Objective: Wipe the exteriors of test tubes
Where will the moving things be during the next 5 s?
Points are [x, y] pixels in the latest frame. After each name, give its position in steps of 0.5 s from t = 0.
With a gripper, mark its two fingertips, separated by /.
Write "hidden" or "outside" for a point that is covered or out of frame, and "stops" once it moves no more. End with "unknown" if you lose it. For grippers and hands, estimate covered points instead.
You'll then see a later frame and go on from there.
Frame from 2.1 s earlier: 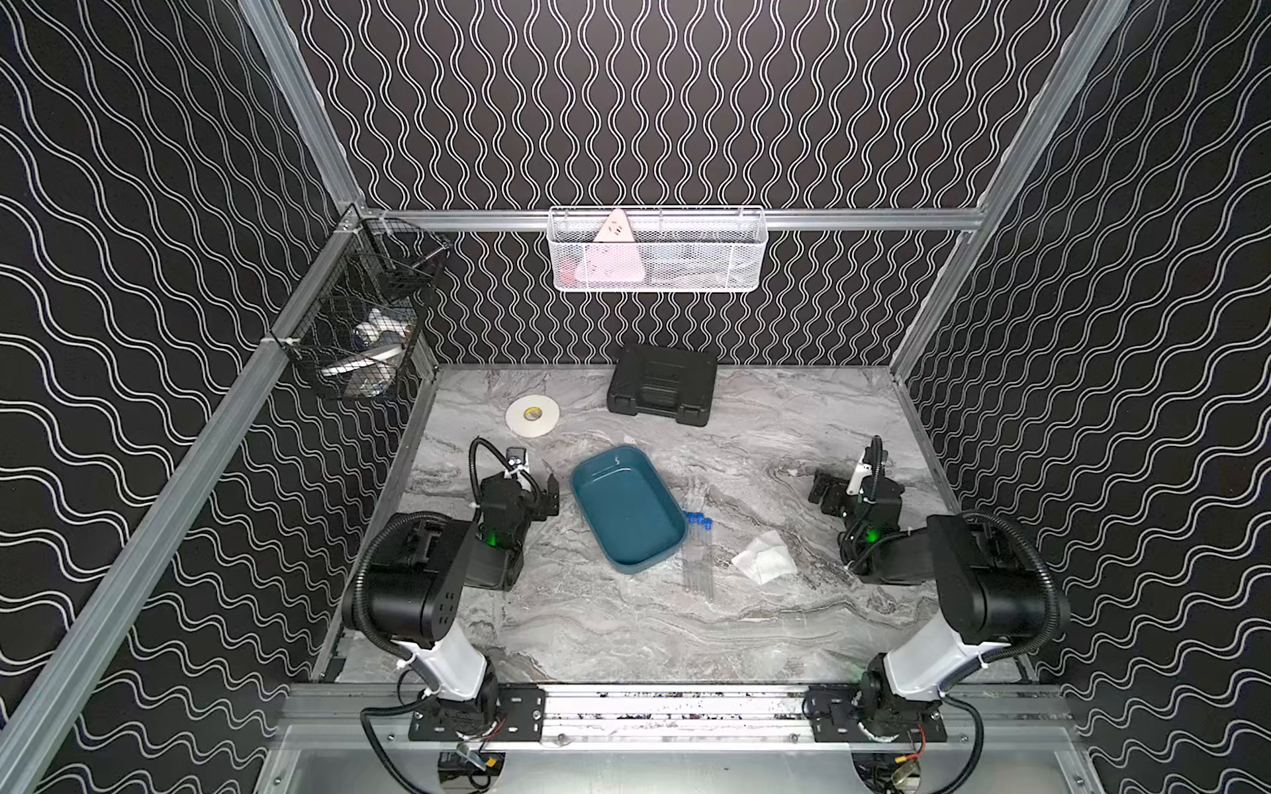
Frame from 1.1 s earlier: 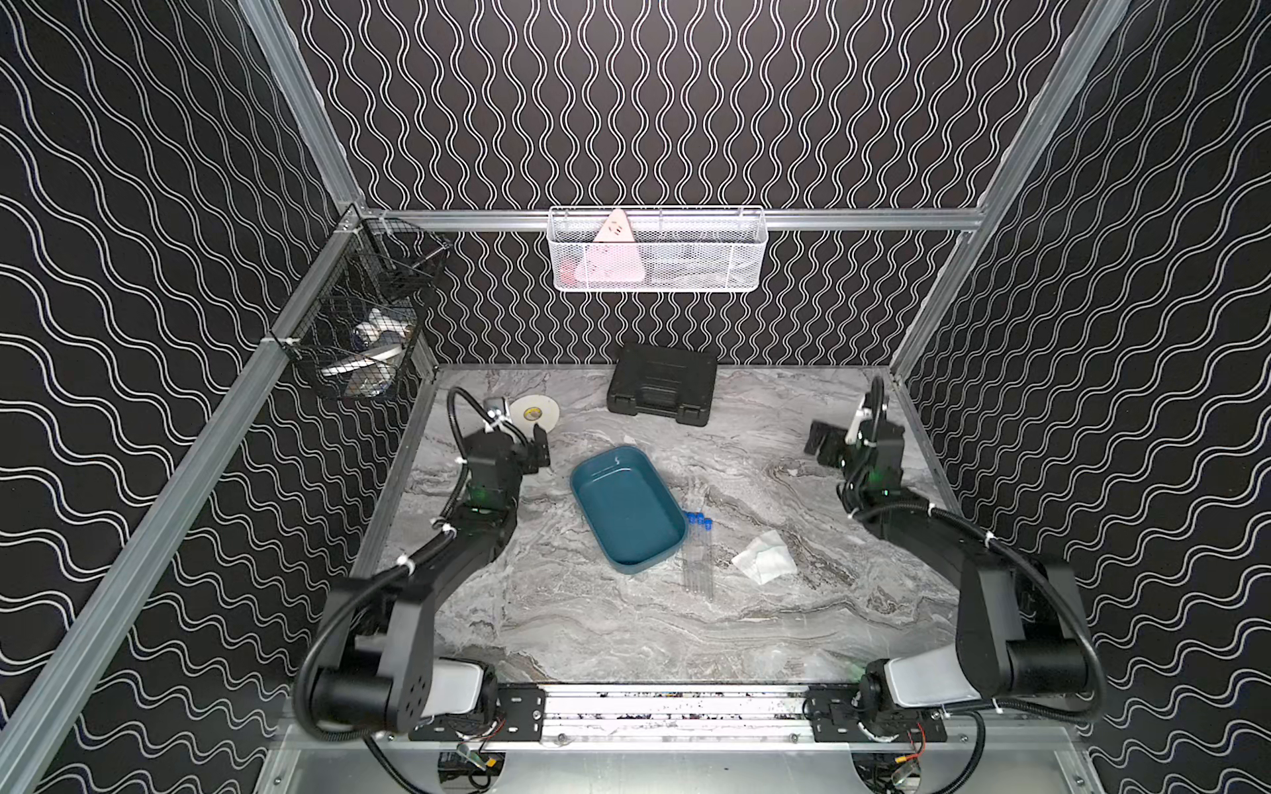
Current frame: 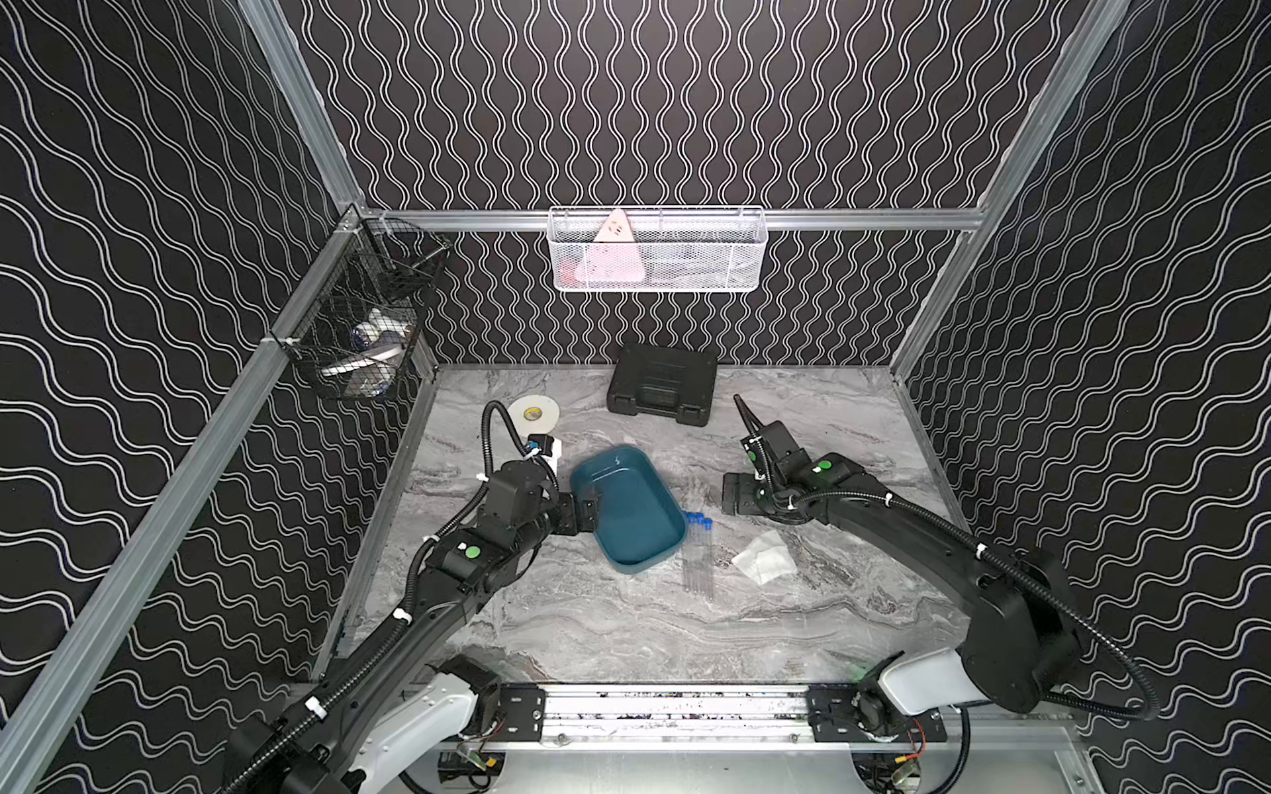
blue-capped test tube: [709, 560] [709, 560] [709, 560] [710, 560] [715, 562] [718, 554] [728, 505] [729, 465] [729, 466] [722, 470] [712, 479]
robot's left gripper: [553, 489]/[602, 491] [556, 503]/[604, 507] [566, 507]/[611, 510] [571, 503]/[615, 507] [572, 502]/[616, 505] [576, 504]/[619, 507] [624, 508]/[659, 512] [702, 499]/[725, 505] [724, 502]/[730, 503] [723, 506]/[727, 507] [710, 513]/[714, 513]
robot's right gripper: [725, 498]/[773, 502] [716, 512]/[744, 516] [709, 523]/[727, 525] [709, 529]/[723, 530] [708, 533]/[723, 534] [718, 533]/[725, 534] [734, 468]/[739, 471] [732, 433]/[737, 436] [732, 441]/[737, 443] [724, 436]/[748, 448] [765, 496]/[794, 509]

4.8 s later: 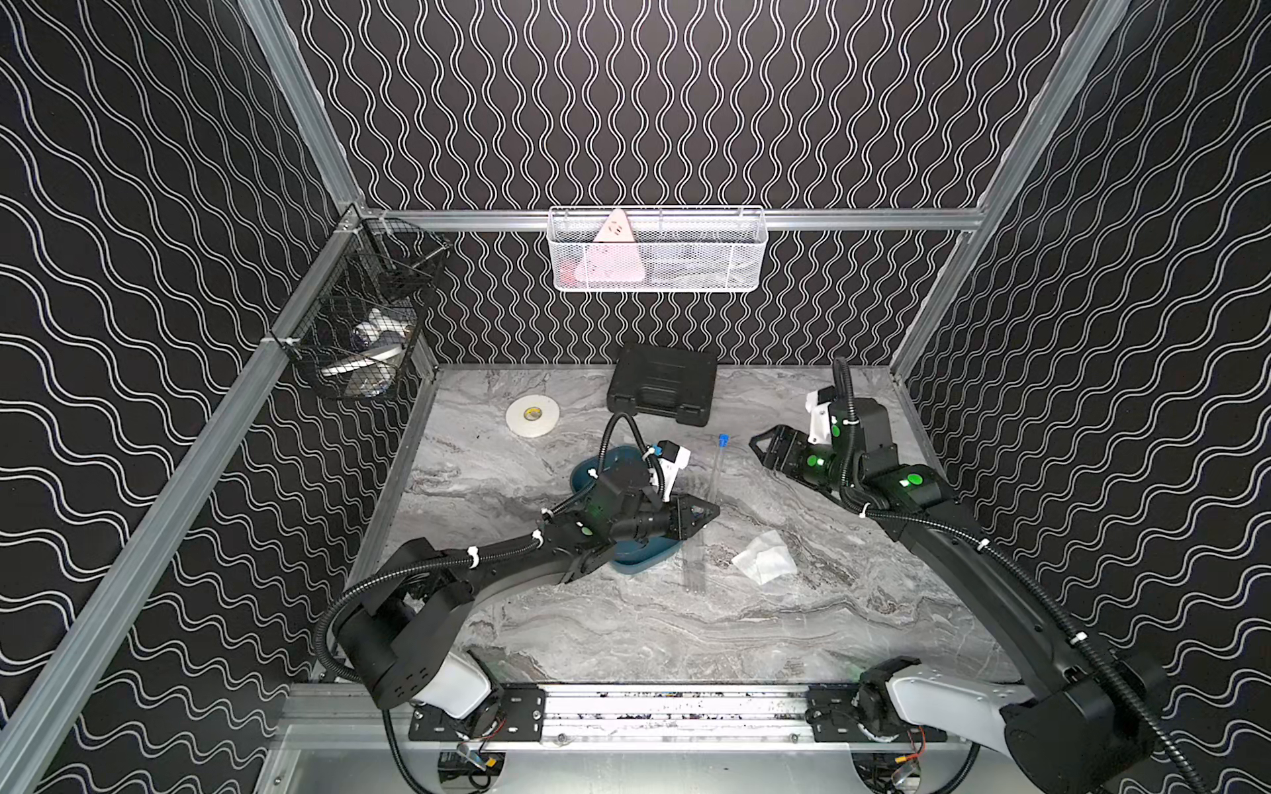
white wipe: [765, 558] [765, 558] [765, 558] [769, 559] [755, 535] [726, 493] [716, 482] [718, 489] [718, 492] stops
robot's right gripper: [750, 442]/[780, 456] [773, 541]/[801, 553] [761, 545]/[786, 555] [769, 555]/[777, 558] [766, 521]/[767, 522] [739, 468]/[741, 469] [712, 484]/[714, 484] [708, 477]/[719, 482] [720, 471]/[733, 476] [713, 491]/[726, 496] [718, 472]/[724, 475]

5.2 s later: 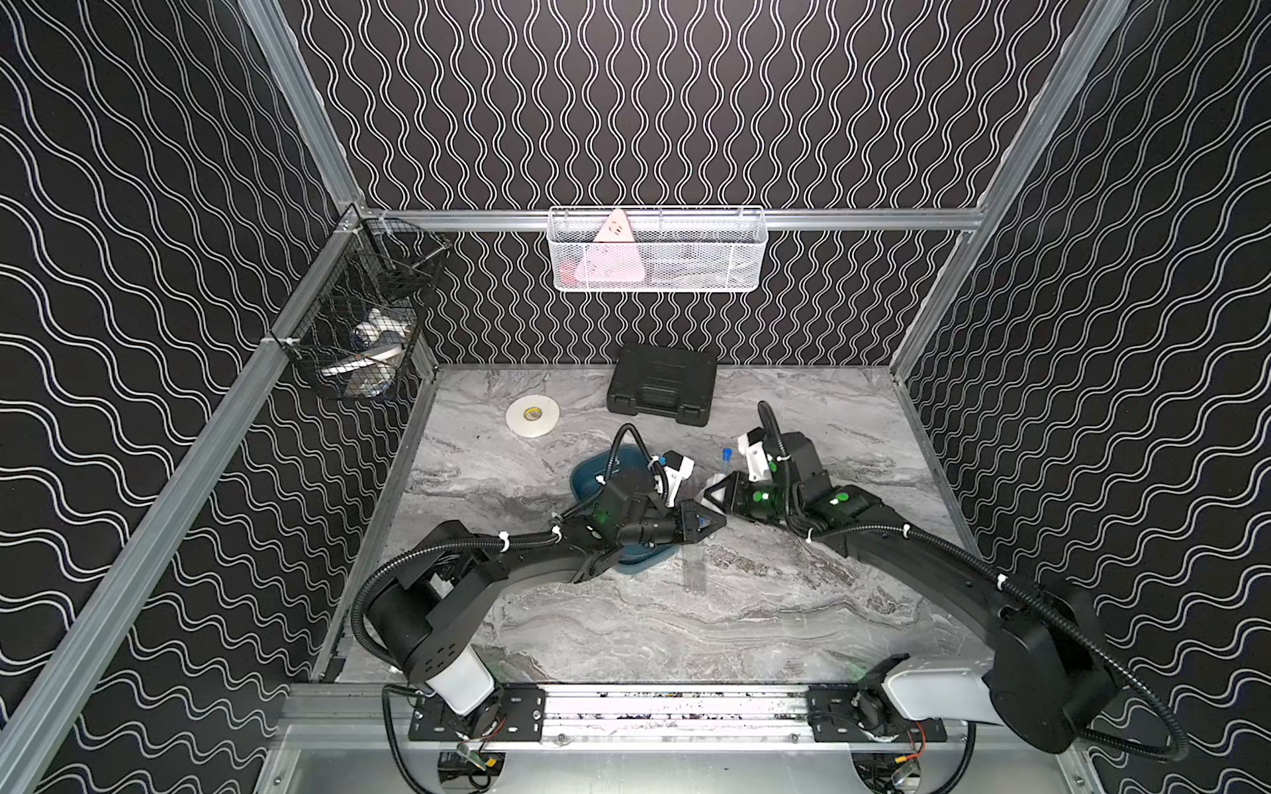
blue-capped test tube: [717, 488] [717, 488] [715, 486] [715, 486] [713, 483] [710, 479] [707, 480] [704, 477] [705, 487] [706, 506] [702, 515]
white wipe: [715, 502] [715, 491] [713, 486] [710, 496] [711, 478] [709, 468] [703, 482] [700, 486] [698, 499] [695, 520] [689, 526]
robot's left gripper: [721, 521]/[724, 520] [722, 520]/[725, 519] [720, 520]/[724, 520] [720, 517]/[724, 517] [722, 516]/[725, 516] [717, 517]/[720, 517] [718, 511]/[722, 511] [716, 517]/[719, 516] [679, 495]/[691, 492] [685, 470]/[697, 467] [699, 472]/[705, 470]
robot's right gripper: [706, 494]/[712, 497] [718, 460]/[724, 463] [703, 498]/[708, 500] [710, 473]/[714, 475] [710, 464]/[714, 466] [693, 494]/[698, 496] [699, 459]/[703, 461] [695, 493]/[699, 494] [694, 488]/[699, 489] [693, 518]/[698, 518] [686, 523]/[690, 523]

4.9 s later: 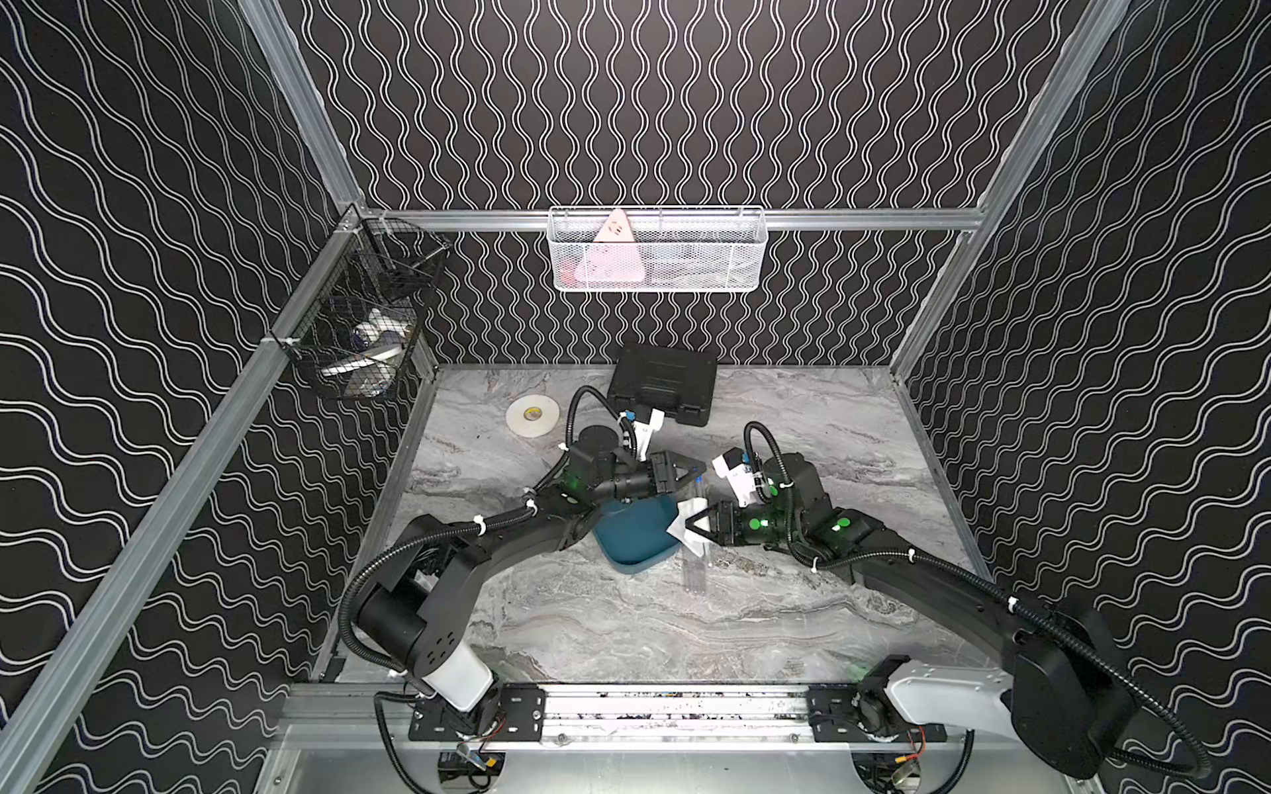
white wipe: [689, 526] [687, 524] [684, 531] [684, 525] [679, 500] [675, 498] [675, 548] [673, 496] [674, 524] [675, 503] [673, 533]
robot's right gripper: [686, 524]/[691, 524] [685, 521]/[690, 521] [678, 513]/[683, 513] [677, 510]/[682, 510] [675, 529]/[679, 529] [668, 493]/[673, 493] [671, 542]/[675, 542] [667, 488]/[671, 489] [669, 533]/[674, 534] [670, 501]/[675, 501] [670, 515]/[675, 515]

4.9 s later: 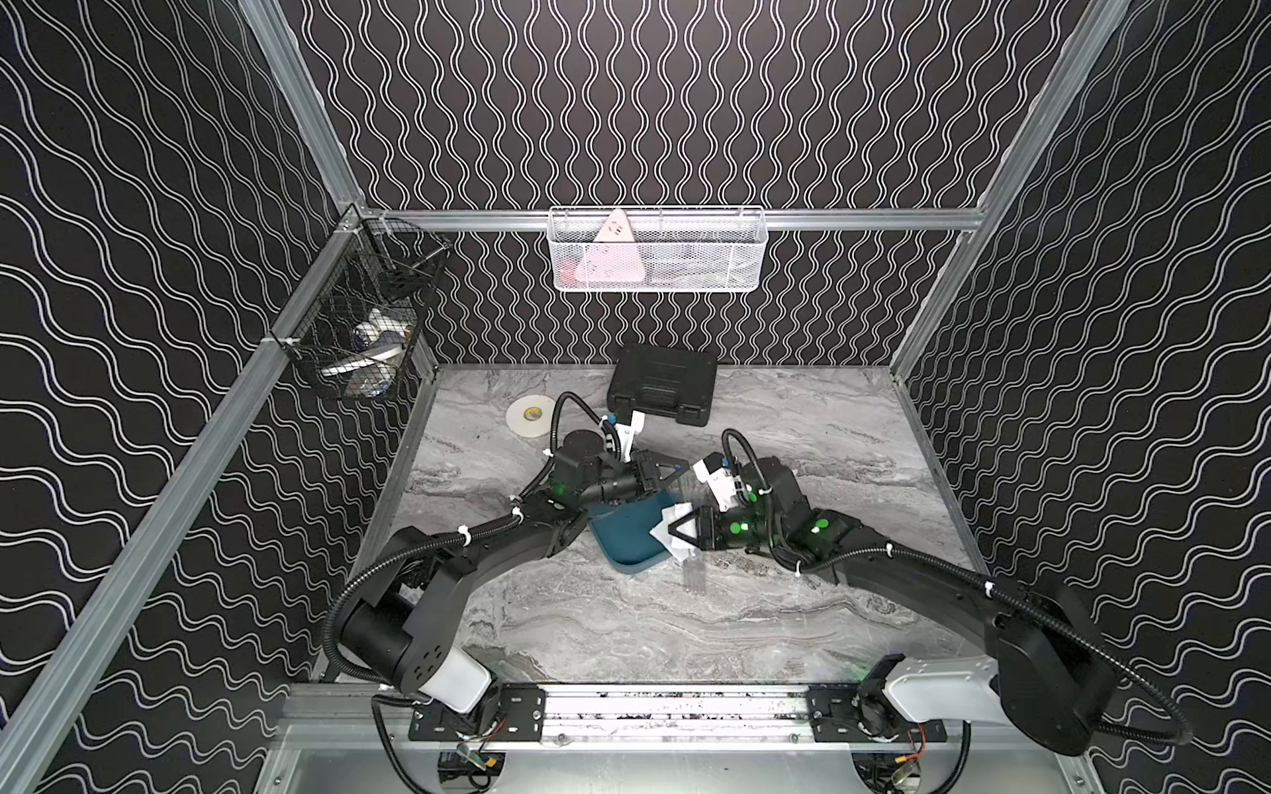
blue-capped test tube: [683, 510] [683, 510] [683, 507] [680, 506] [667, 498] [648, 505] [640, 513] [646, 510] stops
white wipe: [673, 532] [675, 537] [672, 505] [674, 544] [707, 549] [737, 538] [753, 539] [757, 553] [764, 564] stops
robot's left gripper: [684, 468]/[688, 466] [685, 468]/[689, 466] [684, 464]/[687, 463] [680, 465]/[683, 463] [660, 445]/[664, 442] [637, 474]/[642, 471] [624, 483]/[629, 480] [613, 485]/[627, 476] [615, 465]/[633, 458] [609, 481]/[631, 476] [599, 505]/[621, 501]
robot's right gripper: [671, 528]/[675, 528] [669, 510]/[673, 510] [667, 507]/[671, 507] [666, 535]/[671, 534] [697, 566]/[702, 566] [749, 517]/[754, 519] [748, 535]/[753, 537] [751, 546]/[758, 549] [751, 537]/[778, 549] [762, 507]/[801, 524] [717, 517]/[737, 522]

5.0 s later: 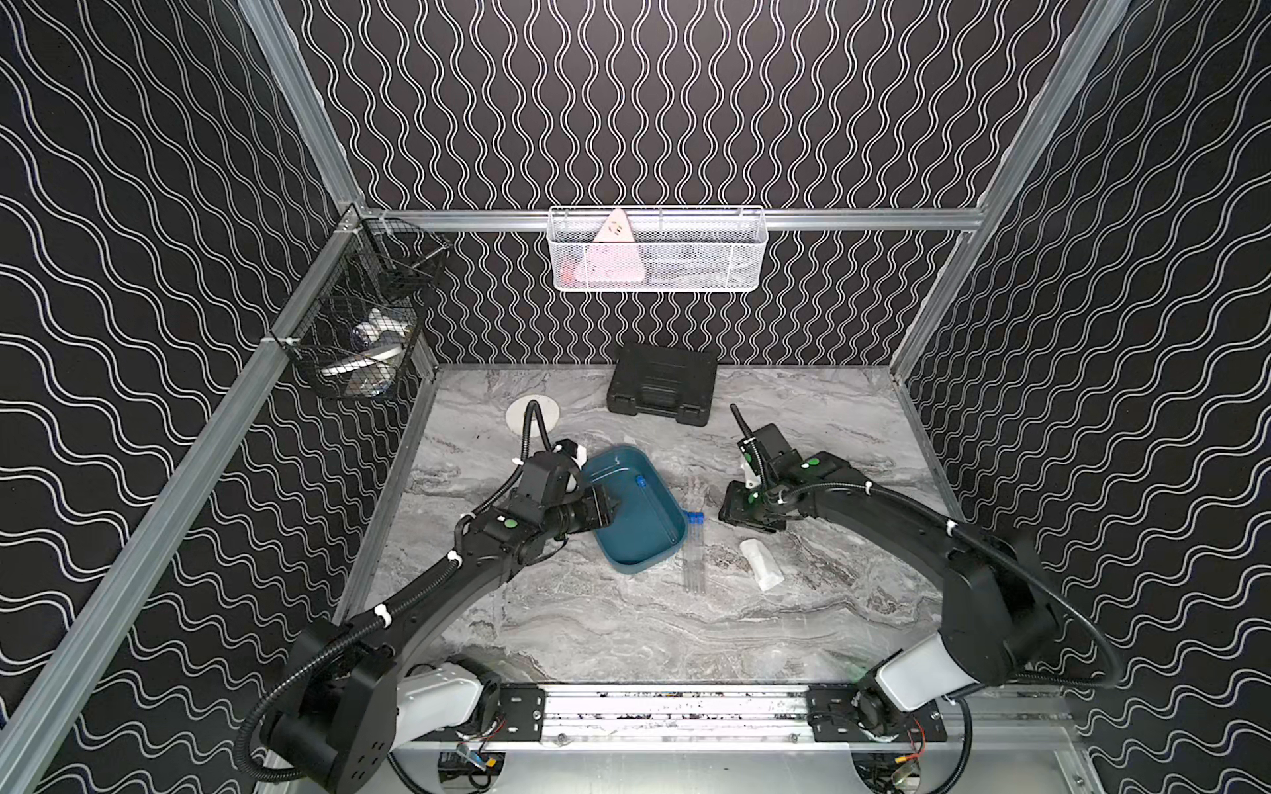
blue-capped test tube: [701, 554] [701, 554] [701, 554] [701, 554] [702, 554] [706, 552] [706, 523] [703, 478] [700, 476] [696, 483] [693, 488]
robot's left gripper: [599, 505]/[621, 500] [595, 512]/[617, 508] [595, 512]/[618, 507] [597, 514]/[621, 509] [600, 512]/[623, 508] [602, 513]/[625, 509] [637, 515]/[657, 511] [702, 510]/[716, 509] [705, 509]/[710, 509] [701, 515]/[705, 515] [696, 522]/[699, 522]
robot's right gripper: [719, 517]/[740, 522] [676, 518]/[692, 520] [687, 526]/[702, 526] [697, 538]/[712, 538] [699, 536]/[712, 535] [712, 527]/[719, 528] [705, 481]/[711, 483] [702, 451]/[707, 453] [702, 452]/[707, 454] [696, 445]/[723, 456] [749, 520]/[784, 528]

